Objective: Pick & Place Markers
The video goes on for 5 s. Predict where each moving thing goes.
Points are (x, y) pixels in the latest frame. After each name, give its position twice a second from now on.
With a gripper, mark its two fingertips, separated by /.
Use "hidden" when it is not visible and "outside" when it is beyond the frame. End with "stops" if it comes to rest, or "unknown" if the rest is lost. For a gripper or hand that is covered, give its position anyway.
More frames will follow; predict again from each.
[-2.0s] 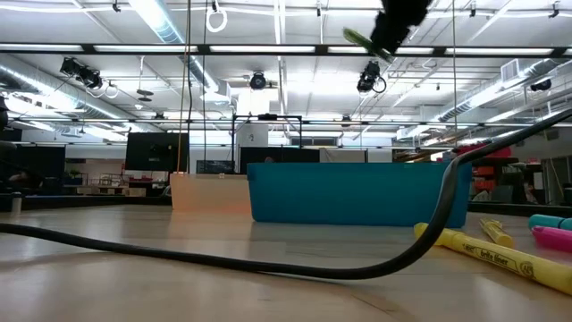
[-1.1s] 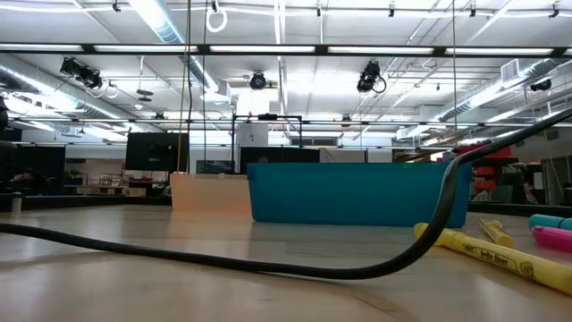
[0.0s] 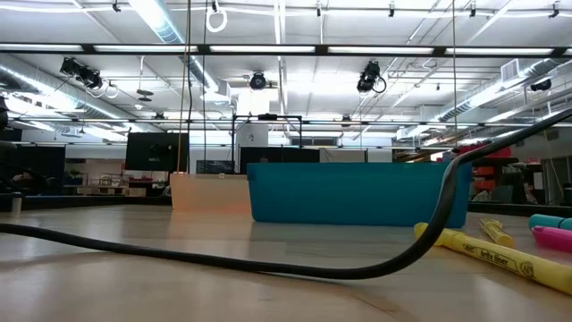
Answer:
green highlighter: hidden hidden hidden hidden hidden hidden (256, 15) (234, 37) (243, 80) (240, 103) (243, 131)
robot's left gripper: outside outside outside outside outside outside (260, 9)/(262, 8) (238, 33)/(240, 32) (245, 81)/(247, 80) (243, 105)/(245, 105) (242, 131)/(245, 130)

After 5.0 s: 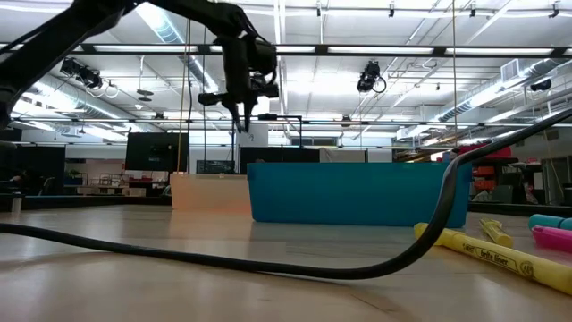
green highlighter: (243, 131) (255, 159) hidden hidden hidden hidden hidden hidden hidden hidden hidden
robot's left gripper: (242, 131)/(245, 130) (252, 164)/(255, 164) (255, 186)/(257, 186) (251, 202)/(253, 202) (243, 203)/(261, 203) (256, 170)/(273, 169) (287, 106)/(300, 105) (309, 72)/(317, 65) (306, 15)/(312, 3) outside outside

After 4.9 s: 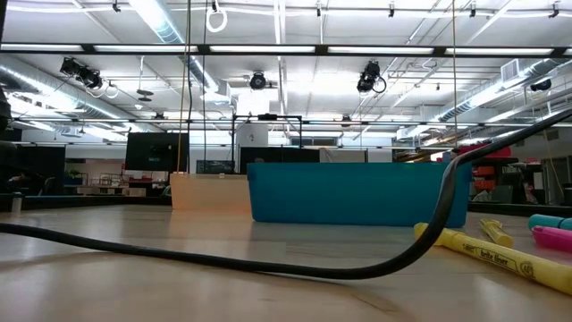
robot's left gripper: outside outside (137, 22)/(129, 4) (154, 41)/(147, 24) (161, 70)/(155, 55) (160, 101)/(155, 87) (161, 97)/(155, 83) stops
robot's right gripper: outside outside outside outside outside outside outside outside/(394, 6) (415, 12)/(423, 37) (423, 29)/(449, 44) (437, 22)/(461, 31)

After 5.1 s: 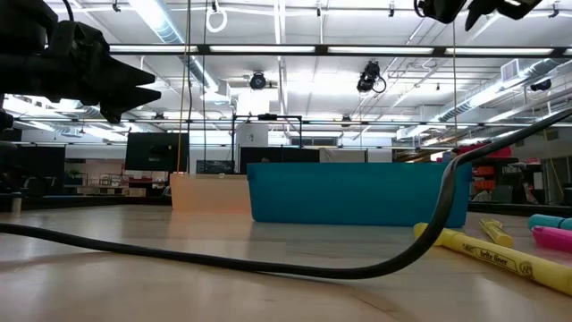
blue highlighter: (561, 224) (561, 224) (561, 224) (561, 224) (561, 224) (561, 224) (561, 224) (564, 225) (565, 222) (561, 205) (560, 184)
robot's right gripper: (443, 20)/(469, 29) outside/(550, 5) (501, 37)/(532, 44) (521, 129)/(557, 136) (534, 168)/(570, 172) (556, 204)/outside (566, 236)/outside outside outside outside (570, 188)/outside

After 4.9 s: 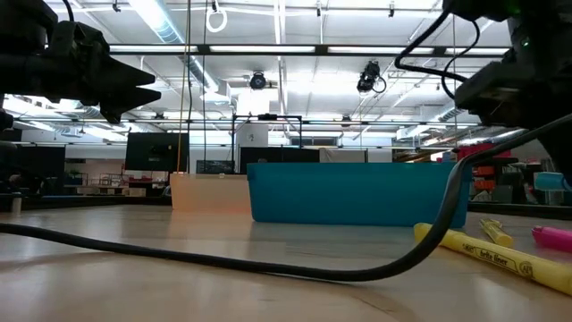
blue highlighter: (564, 183) (544, 187) (539, 153) (513, 129) (470, 117) (428, 105) (398, 116) (372, 133) hidden hidden hidden
robot's right gripper: outside (524, 189)/(533, 189) (517, 166)/(525, 166) (504, 98)/(511, 98) (463, 54)/(469, 55) (415, 98)/(420, 99) (375, 127)/(379, 128) (355, 132)/(358, 132) (364, 148)/(368, 148) (359, 177)/(362, 177) (360, 191)/(365, 191)

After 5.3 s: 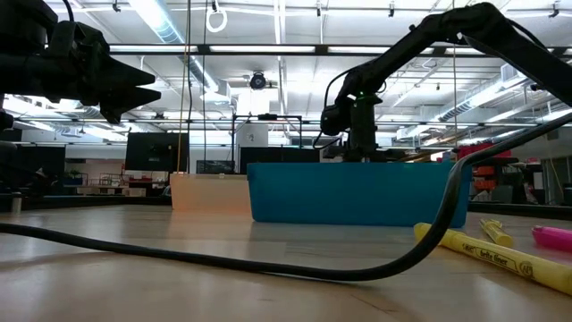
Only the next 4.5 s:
robot's right gripper: (360, 191)/(370, 191) (360, 191)/(376, 191) (364, 156)/(379, 157) (361, 124)/(377, 126) (358, 119)/(376, 121) (363, 102)/(383, 105) (400, 70)/(425, 73) (450, 41)/(482, 44) (450, 71)/(483, 71) (460, 132)/(497, 131)

